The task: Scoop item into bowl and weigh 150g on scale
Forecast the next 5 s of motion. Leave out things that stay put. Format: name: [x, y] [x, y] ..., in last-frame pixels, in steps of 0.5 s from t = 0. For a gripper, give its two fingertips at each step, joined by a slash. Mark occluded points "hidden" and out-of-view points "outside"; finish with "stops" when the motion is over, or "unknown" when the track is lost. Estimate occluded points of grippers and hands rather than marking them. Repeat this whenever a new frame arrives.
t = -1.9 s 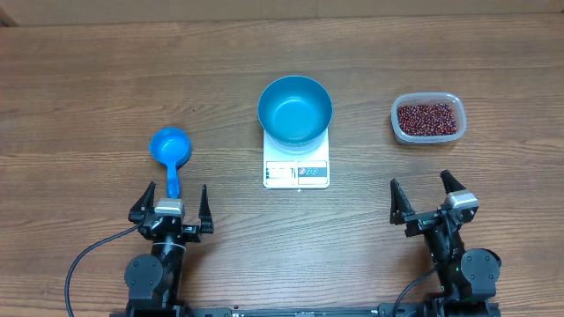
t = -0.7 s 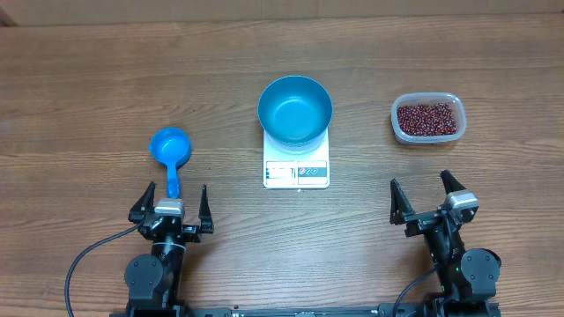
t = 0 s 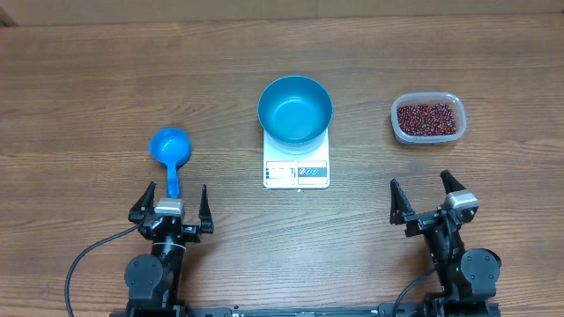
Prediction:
blue measuring scoop: [170, 157] [170, 157] [170, 157] [170, 157] [170, 157] [170, 157] [170, 157] [170, 157] [169, 129] [182, 89] [278, 62]
robot's left gripper: [155, 184]/[203, 187] [155, 184]/[203, 187] [152, 184]/[201, 186] [140, 185]/[190, 182] [135, 156]/[189, 157] [150, 99]/[201, 107] [139, 119]/[173, 114] [142, 128]/[169, 128] [163, 147]/[163, 147] [159, 82]/[159, 82] [269, 75]/[269, 75]
robot's right gripper: [395, 181]/[441, 172] [395, 181]/[441, 172] [394, 181]/[440, 172] [396, 186]/[442, 176] [398, 158]/[445, 149] [392, 122]/[438, 119] [373, 112]/[410, 107] [369, 117]/[405, 114] [369, 116]/[405, 114] [365, 85]/[395, 95] [302, 82]/[325, 91]

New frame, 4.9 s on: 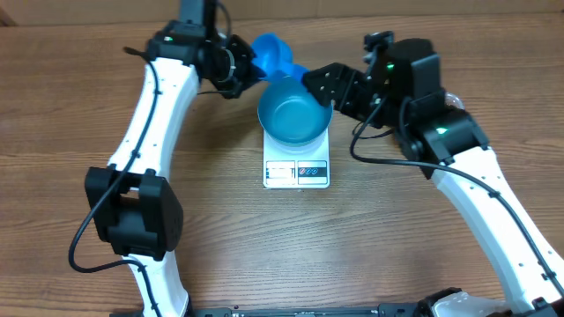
blue measuring scoop: [278, 61] [284, 70] [300, 78] [306, 81] [319, 82] [383, 92] [429, 100] [449, 98] [456, 103] [456, 106] [453, 108]
robot's left gripper: [264, 74]/[264, 74] [271, 87]/[271, 87] [286, 95]/[287, 94] [291, 97]/[291, 97] [273, 84]/[292, 59] [235, 53]/[254, 43] [236, 60]/[260, 60] [255, 59]/[296, 66] [237, 54]/[285, 61] [203, 48]/[251, 50] [203, 49]/[251, 51]
robot's right gripper: [305, 80]/[328, 90] [308, 79]/[324, 85] [311, 81]/[323, 86] [318, 85]/[319, 85] [326, 85]/[326, 85] [395, 73]/[395, 73] [438, 104]/[438, 104] [456, 96]/[456, 96] [461, 94]/[461, 94] [456, 100]/[456, 100] [453, 103]/[453, 103]

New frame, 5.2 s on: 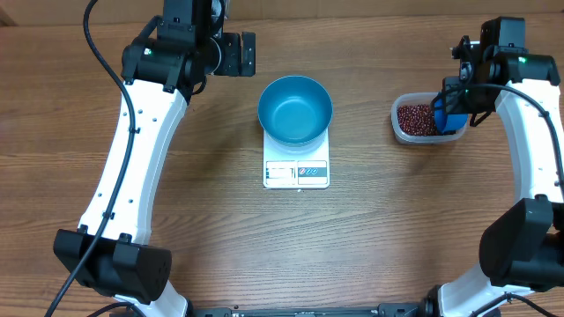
robot's left gripper: [203, 49]/[251, 51] [204, 49]/[252, 51] [274, 110]/[301, 120] [297, 178]/[297, 178] [302, 167]/[302, 167] [303, 165]/[303, 165] [302, 169]/[302, 169] [302, 169]/[302, 169] [302, 170]/[302, 170] [300, 172]/[300, 172] [308, 141]/[309, 141]
robot's right gripper: [453, 102]/[453, 102] [445, 97]/[445, 97] [467, 94]/[467, 94] stops

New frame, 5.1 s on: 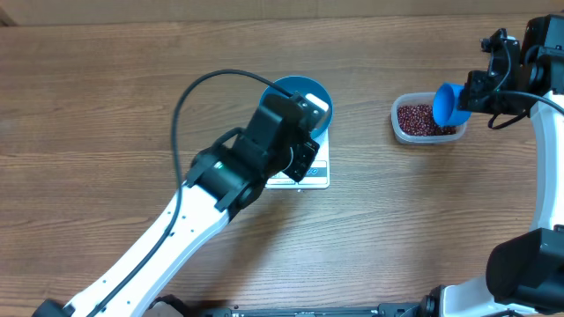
robot's left gripper: [307, 138]/[307, 138] [253, 153]/[253, 153] [252, 164]/[252, 164] [251, 163]/[257, 167] [241, 168]/[247, 172] [222, 162]/[259, 186] stops

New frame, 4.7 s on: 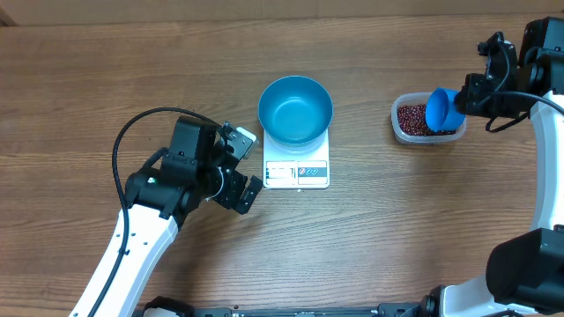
blue measuring scoop: [449, 107] [449, 107] [449, 107] [449, 107] [449, 107] [449, 107] [456, 97] [453, 103] [444, 113] [430, 115] [422, 115]
robot's left gripper: [223, 163]/[260, 187] [221, 162]/[258, 186] [216, 160]/[254, 183] [226, 159]/[259, 189] [229, 154]/[261, 185] stops
robot's right gripper: [458, 101]/[458, 101] [458, 101]/[458, 101] [458, 101]/[458, 101] [458, 101]/[458, 101] [458, 101]/[458, 101] [458, 101]/[458, 101] [463, 91]/[463, 91] [447, 102]/[447, 102] [436, 113]/[436, 113] [418, 120]/[418, 120] [411, 119]/[411, 119]

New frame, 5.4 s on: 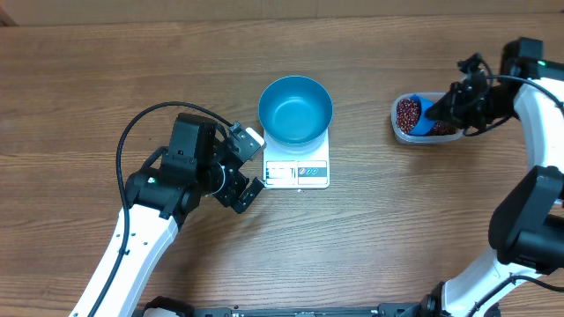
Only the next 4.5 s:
blue measuring scoop: [423, 114] [433, 114] [434, 113] [432, 107] [429, 101] [403, 93] [347, 91] [313, 101] [308, 107] hidden
robot's right gripper: [427, 115]/[427, 115] [446, 114]/[446, 114] [448, 112]/[448, 112] [456, 113]/[456, 113] [458, 109]/[458, 109] [423, 95]/[423, 95] [362, 87]/[362, 87] [318, 99]/[318, 99] [305, 102]/[305, 102] [299, 101]/[299, 101]

